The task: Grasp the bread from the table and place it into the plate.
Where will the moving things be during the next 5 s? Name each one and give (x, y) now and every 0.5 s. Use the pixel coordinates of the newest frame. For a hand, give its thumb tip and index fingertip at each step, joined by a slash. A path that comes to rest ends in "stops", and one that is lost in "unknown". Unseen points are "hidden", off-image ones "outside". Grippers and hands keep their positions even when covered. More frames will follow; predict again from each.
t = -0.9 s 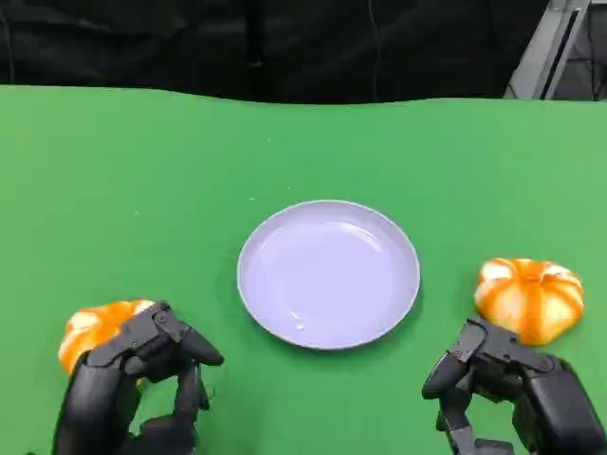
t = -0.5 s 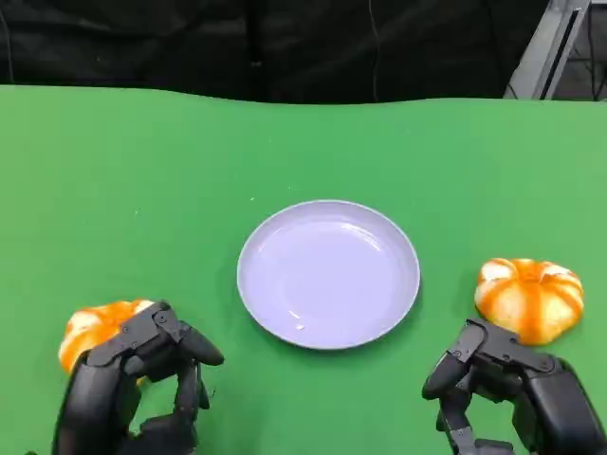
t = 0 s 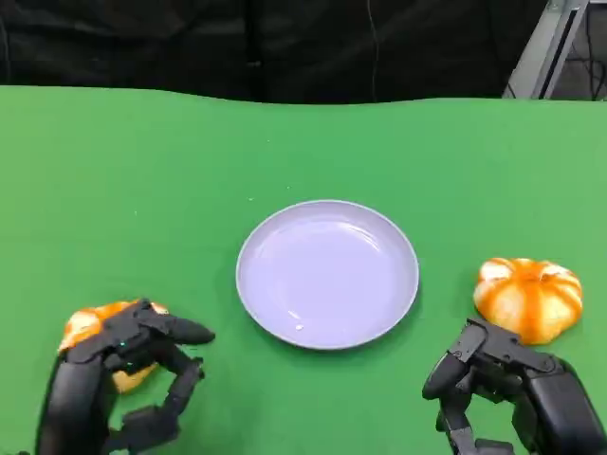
orange-striped bread roll: (116, 345) (116, 345) (120, 342) (124, 338) (128, 335) (164, 289) (233, 257) (286, 253) (305, 272) (312, 286) (312, 286)
left robot hand: (200, 370)/(212, 337) (175, 382)/(159, 276) (174, 371)/(163, 289) (173, 360)/(168, 302) (172, 349)/(172, 315) (200, 312)/(205, 278) (261, 285)/(271, 248) (315, 280)/(328, 237) (326, 290)/(349, 202) (313, 305)/(334, 177) (268, 333)/(273, 212)
right robot hand: (440, 427)/(426, 394) (433, 430)/(419, 399) (433, 430)/(419, 399) (433, 430)/(419, 399) (432, 430)/(418, 399) (432, 425)/(418, 393) (432, 423)/(417, 391) (427, 431)/(411, 399) (423, 434)/(407, 401) stops

